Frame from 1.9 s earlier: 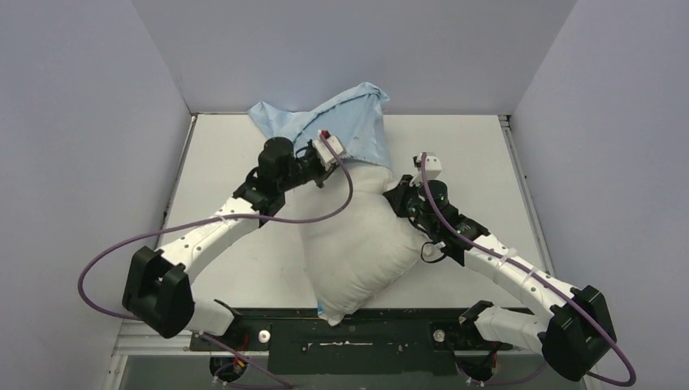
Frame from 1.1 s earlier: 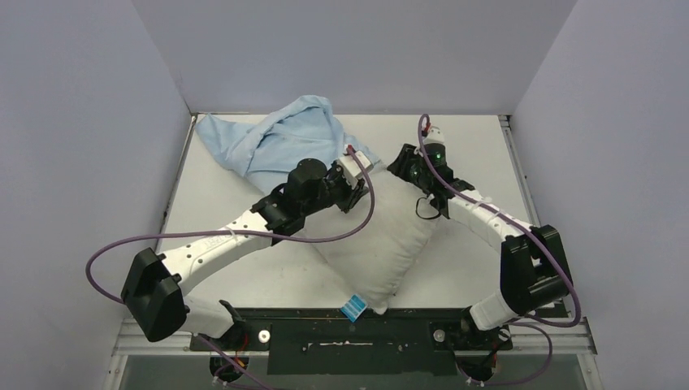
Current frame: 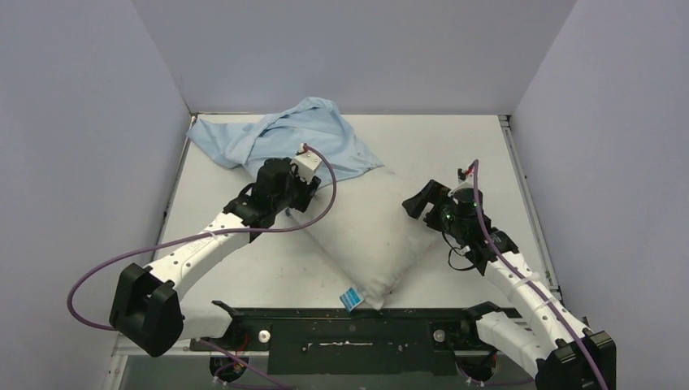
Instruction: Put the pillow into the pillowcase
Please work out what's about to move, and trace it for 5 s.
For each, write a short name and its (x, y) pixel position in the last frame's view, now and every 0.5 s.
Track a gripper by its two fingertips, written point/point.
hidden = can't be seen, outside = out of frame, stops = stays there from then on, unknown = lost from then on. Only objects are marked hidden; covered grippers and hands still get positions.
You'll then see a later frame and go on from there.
white pillow: (344, 201) (343, 201) (340, 207) (342, 213) (347, 215) (348, 215) (348, 215) (351, 212) (359, 193) stops
light blue pillowcase: (291, 142) (293, 142) (286, 167) (280, 181) (280, 183) (280, 185) (281, 185) (289, 178) (321, 140) (330, 138) (332, 138)
robot's left gripper: (297, 182)/(311, 192) (317, 186)/(318, 188) (353, 204)/(354, 205) (350, 203)/(352, 205) (342, 217)/(346, 221) (342, 191)/(354, 203) (363, 173)/(375, 187) (396, 166)/(398, 168) (410, 178)/(413, 180) (361, 147)/(374, 155) (290, 187)/(303, 185)
robot's right gripper: (404, 203)/(427, 214) (395, 207)/(410, 216) (400, 204)/(412, 212) (402, 198)/(425, 212) (402, 228)/(425, 238) (401, 231)/(419, 238) (402, 232)/(419, 238) (399, 233)/(411, 238) (395, 224)/(403, 228) (397, 215)/(411, 217) (358, 210)/(381, 202)

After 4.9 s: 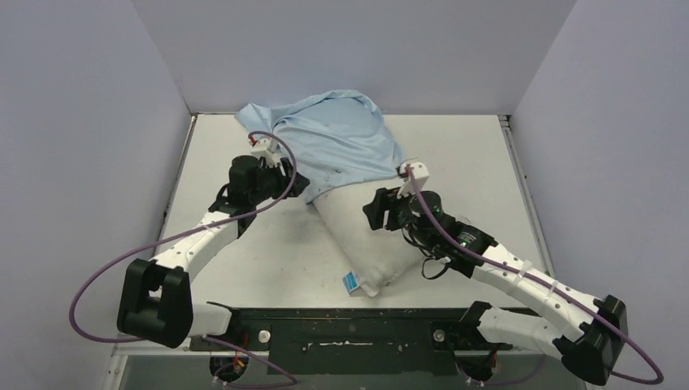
white pillow: (363, 191) (363, 191) (363, 191) (360, 188) (357, 187) (357, 187) (354, 185) (341, 175) (330, 167) (326, 173) (324, 206)
light blue pillowcase: (332, 138) (332, 138) (332, 138) (332, 135) (333, 133) (333, 134) (327, 132) (299, 134) (278, 143) (278, 161) (273, 197)
robot's left gripper: (296, 180)/(309, 180) (265, 192)/(277, 187) (269, 196)/(281, 190) (275, 196)/(289, 193) (284, 186)/(295, 183) (289, 180)/(303, 180) (303, 173)/(305, 173) (317, 173)/(319, 174) (333, 169)/(334, 170) (362, 186)/(363, 187) (354, 169)/(355, 170)
robot's right gripper: (365, 207)/(387, 201) (331, 219)/(359, 201) (338, 214)/(343, 209) (336, 191)/(339, 189) (338, 187)/(341, 185) (339, 185)/(343, 184) (340, 185)/(343, 184) (350, 165)/(353, 165) (367, 146)/(371, 147) (365, 139)/(369, 140) (355, 168)/(358, 168)

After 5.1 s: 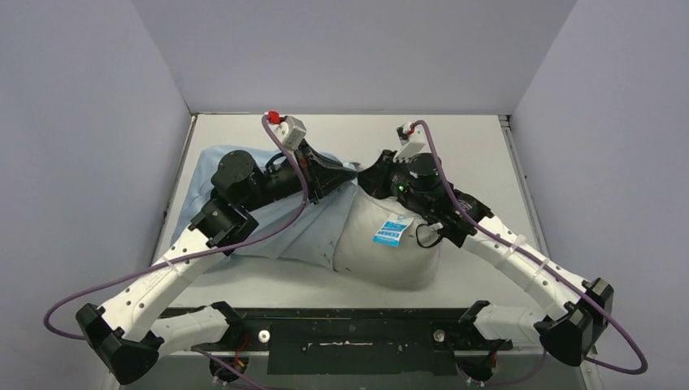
white pillow: (323, 218) (343, 227) (345, 219) (339, 222) (333, 219) (329, 222) (328, 221) (330, 213) (338, 181) (356, 179) (357, 179)
light blue pillowcase: (271, 209) (291, 207) (290, 190) (288, 191) (288, 189) (284, 194) (285, 194) (284, 190) (270, 181) (275, 187) (276, 187)
robot's left gripper: (356, 169)/(357, 171) (360, 146)/(369, 152) (352, 175)/(366, 187) (358, 198)/(361, 201) (407, 215)/(409, 217) (389, 214)/(399, 223) (383, 210)/(404, 229) (384, 202)/(386, 204) (367, 141)/(370, 143) (374, 141)/(376, 143) (373, 141)/(376, 143)
robot's right gripper: (355, 176)/(359, 176) (387, 164)/(414, 169) (413, 174)/(444, 187) (415, 228)/(440, 243) (402, 222)/(414, 232) (402, 208)/(423, 222) (428, 199)/(452, 218) (435, 207)/(457, 226) (421, 206)/(429, 215) (384, 204)/(394, 211) (376, 200)/(378, 202)

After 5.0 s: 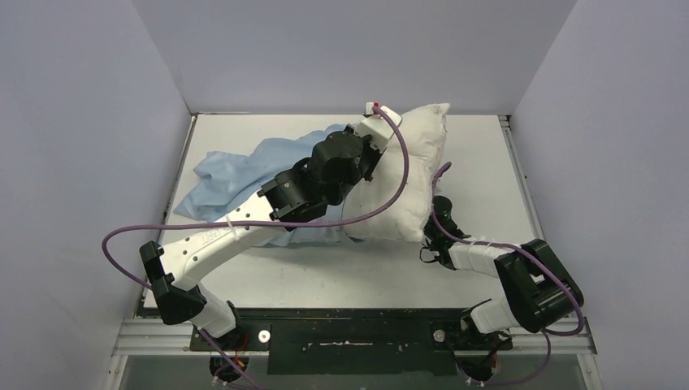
white pillow: (357, 179) (351, 159) (355, 148) (364, 154) (371, 159) (372, 159) (379, 149) (396, 116) (387, 122) (370, 113) (381, 112)
light blue pillowcase: (276, 187) (300, 188) (321, 186) (324, 184) (319, 184) (312, 185) (325, 182) (381, 172) (383, 171) (366, 159) (381, 157)
robot's left gripper: (373, 141)/(375, 143) (341, 119)/(344, 121) (320, 106)/(323, 107) (332, 130)/(348, 140) (341, 139)/(355, 147) (347, 125)/(359, 131) (365, 116)/(367, 117) (355, 67)/(358, 68) (369, 86)/(371, 87) (334, 40)/(336, 40) (314, 35)/(316, 36)
robot's right gripper: (376, 199)/(378, 200) (398, 146)/(400, 147) (395, 136)/(397, 136) (405, 157)/(406, 158) (405, 160)/(407, 160) (405, 160)/(407, 161) (407, 152)/(409, 153) (414, 88)/(416, 89) (417, 20)/(419, 22) (425, 9)/(427, 10) (471, 5)/(473, 7)

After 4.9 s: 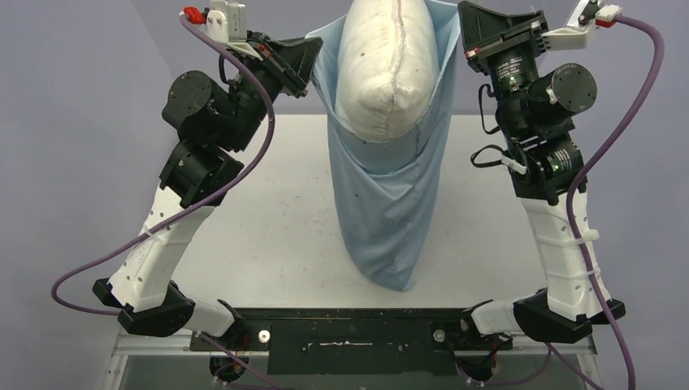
white pillow: (385, 113) (356, 103) (352, 99) (363, 116) (411, 97) (331, 102) (306, 152) (307, 169) (310, 155) (317, 167) (333, 195)
light blue pillowcase: (385, 159) (353, 140) (337, 130) (356, 147) (412, 132) (327, 124) (294, 158) (299, 171) (303, 159) (312, 168) (329, 194)
robot's left gripper: (315, 35)/(317, 35) (269, 16)/(271, 15) (353, 17)/(356, 17) outside (336, 11)/(338, 11) outside (342, 45)/(344, 45) (362, 91)/(376, 97) (327, 101)/(345, 107) (340, 82)/(361, 91) (335, 131)/(354, 139)
robot's right gripper: (466, 1)/(468, 3) (474, 20)/(476, 22) (354, 22)/(356, 22) (412, 30)/(414, 32) outside (350, 28)/(352, 29) (365, 121)/(367, 122) (390, 146)/(392, 147) (387, 119)/(389, 120) (390, 133)/(394, 134) (456, 171)/(465, 178)

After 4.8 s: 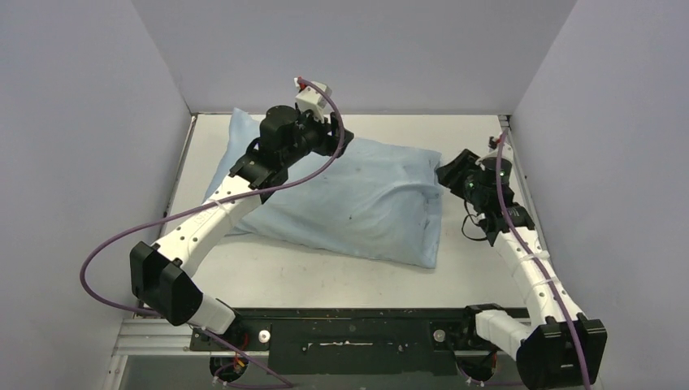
white pillow: (334, 195) (332, 194) (332, 194) (328, 193) (327, 195) (327, 197) (327, 199) (319, 220) (334, 218) (319, 229) (318, 229)
light blue pillowcase: (329, 195) (328, 193) (327, 193) (324, 192) (323, 194) (322, 197) (322, 199) (312, 223) (327, 221) (311, 232) (311, 232)
robot's left gripper: (333, 126)/(352, 134) (367, 147)/(386, 156) (392, 171)/(409, 184) (404, 189)/(418, 202) (419, 191)/(420, 193) (434, 190)/(435, 192) (452, 189)/(454, 191) (457, 192)/(458, 194) (458, 160)/(459, 161) (434, 169)/(444, 178) (363, 169)/(383, 177)
robot's right gripper: (439, 170)/(452, 178) (457, 180)/(462, 186) (427, 195)/(428, 199) (415, 191)/(416, 194) (412, 188)/(412, 191) (407, 191)/(407, 195) (396, 189)/(396, 194) (387, 191)/(387, 195) (407, 191)/(408, 195) (400, 189)/(402, 194) (447, 168)/(458, 181)

